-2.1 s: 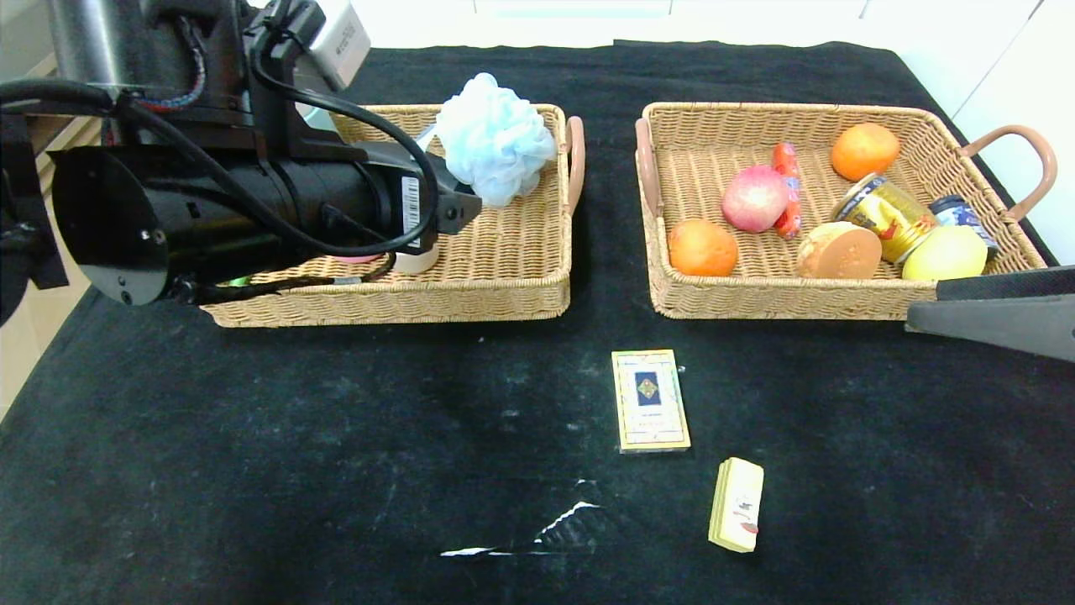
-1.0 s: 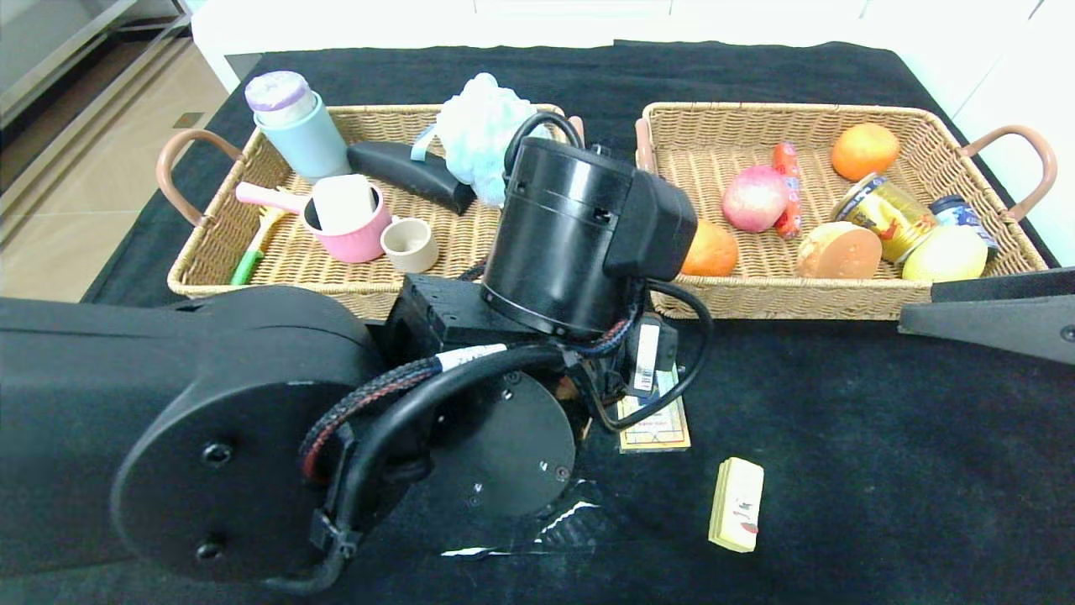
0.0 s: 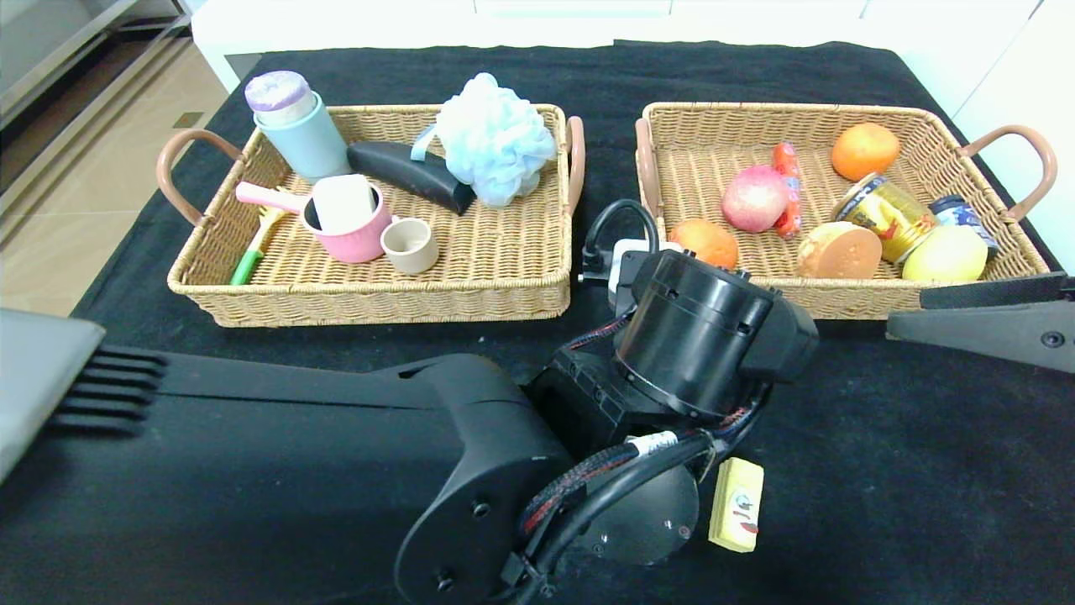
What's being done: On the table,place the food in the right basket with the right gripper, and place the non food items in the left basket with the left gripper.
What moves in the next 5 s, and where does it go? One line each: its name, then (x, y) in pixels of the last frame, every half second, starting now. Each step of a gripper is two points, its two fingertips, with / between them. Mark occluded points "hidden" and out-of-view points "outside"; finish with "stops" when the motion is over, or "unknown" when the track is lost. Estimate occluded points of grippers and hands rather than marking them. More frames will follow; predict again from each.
cream card box with blue emblem: hidden (650, 400) (650, 400) (650, 400) (650, 400) (650, 400) (643, 399) (618, 395) (594, 350) hidden (490, 240)
left gripper: (692, 393)/(605, 390) (697, 400)/(605, 404) (697, 402)/(605, 407) (695, 402)/(607, 407) (691, 401)/(610, 406) (687, 400)/(614, 405) (677, 401)/(609, 402) (652, 403)/(583, 393) (629, 364)/(559, 345) (584, 305)/(511, 289) (525, 247)/(455, 232)

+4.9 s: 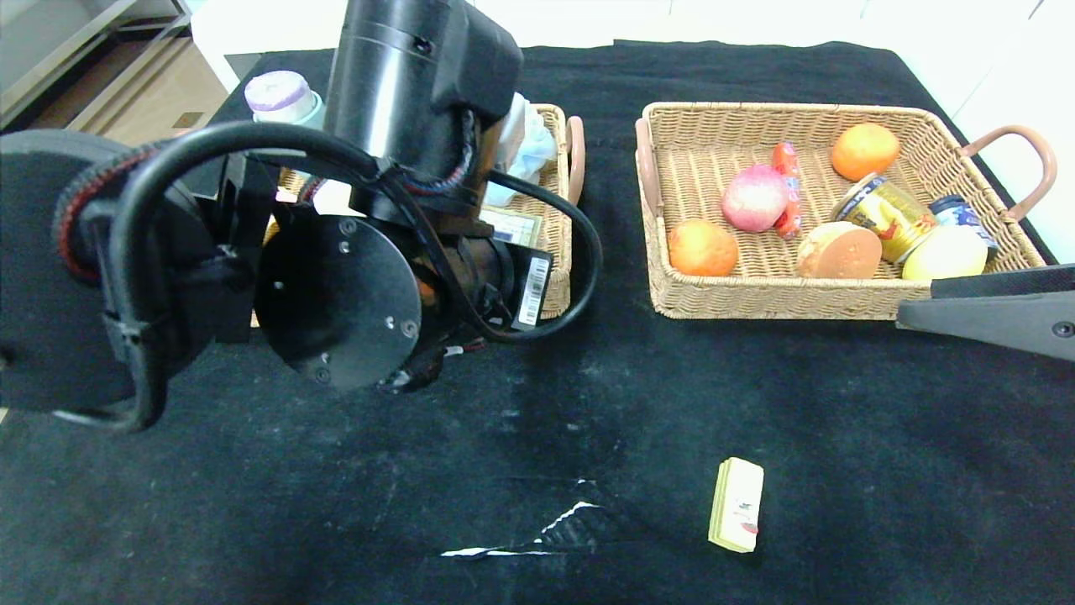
cream card box with blue emblem: (501, 249) (422, 184) (390, 142) (387, 143) (412, 181) stops
left gripper: (536, 255)/(465, 240) (452, 189)/(391, 177) (419, 147)/(362, 137) (417, 149)/(360, 139) (432, 163)/(348, 134) (435, 166)/(352, 134) (432, 211)/(359, 176) (446, 268)/(366, 242) (446, 308)/(351, 290) (432, 313)/(330, 294) (427, 330)/(327, 304)
right gripper: (895, 318)/(931, 284) (897, 318)/(931, 284) (895, 320)/(930, 286) (894, 321)/(929, 287) (895, 321)/(929, 287) (895, 319)/(930, 286) (895, 315)/(932, 283) (869, 315)/(920, 286) (836, 318)/(903, 292) (817, 334)/(889, 304) (766, 358)/(845, 329)

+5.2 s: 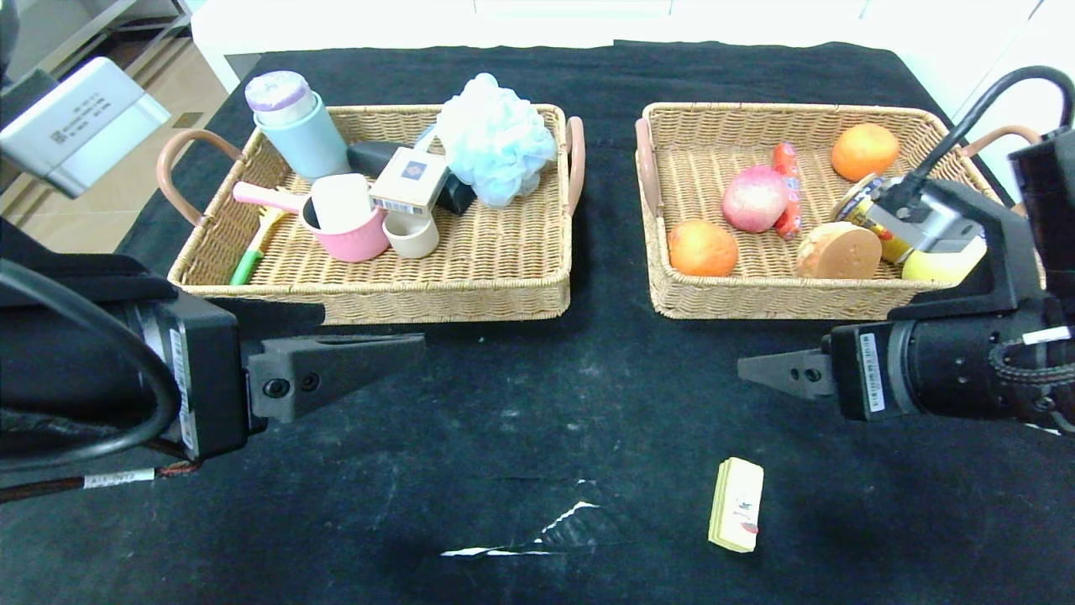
yellow snack packet: (736, 504) (736, 504) (736, 504) (736, 504) (736, 504) (736, 504) (736, 503) (737, 489) (739, 426) (753, 304) (768, 208)
left gripper: (425, 339)/(326, 309) (429, 343)/(330, 313) (433, 346)/(334, 316) (435, 350)/(336, 319) (436, 354)/(337, 322) (440, 355)/(341, 325) stops
right gripper: (737, 368)/(821, 341) (721, 434)/(797, 403) (697, 483)/(778, 461) (675, 504)/(772, 495) (674, 503)/(774, 502) (695, 504)/(768, 505) (708, 503)/(764, 505) (710, 488)/(762, 491) (714, 428)/(763, 425) (729, 312)/(773, 297) (743, 216)/(785, 197)

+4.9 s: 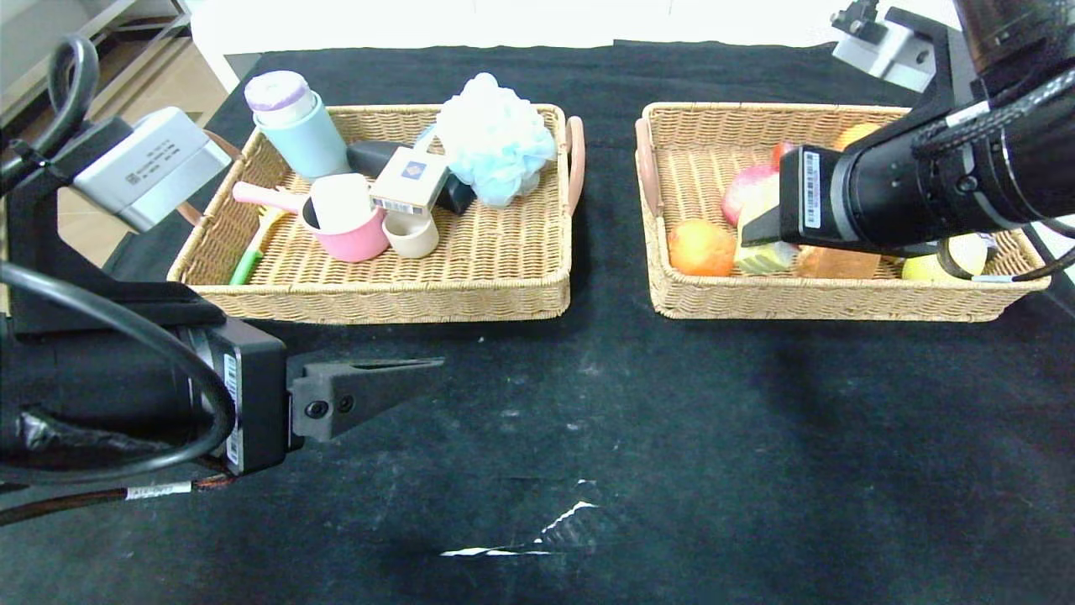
yellow snack packet: (766, 227) (773, 157) (786, 120) (781, 128) (716, 185) (695, 203) stops
right gripper: (741, 234)/(783, 215) (749, 168)/(791, 148) (762, 132)/(801, 113) (755, 141)/(797, 120) (739, 151)/(826, 99) (736, 155)/(848, 94) outside outside outside outside outside

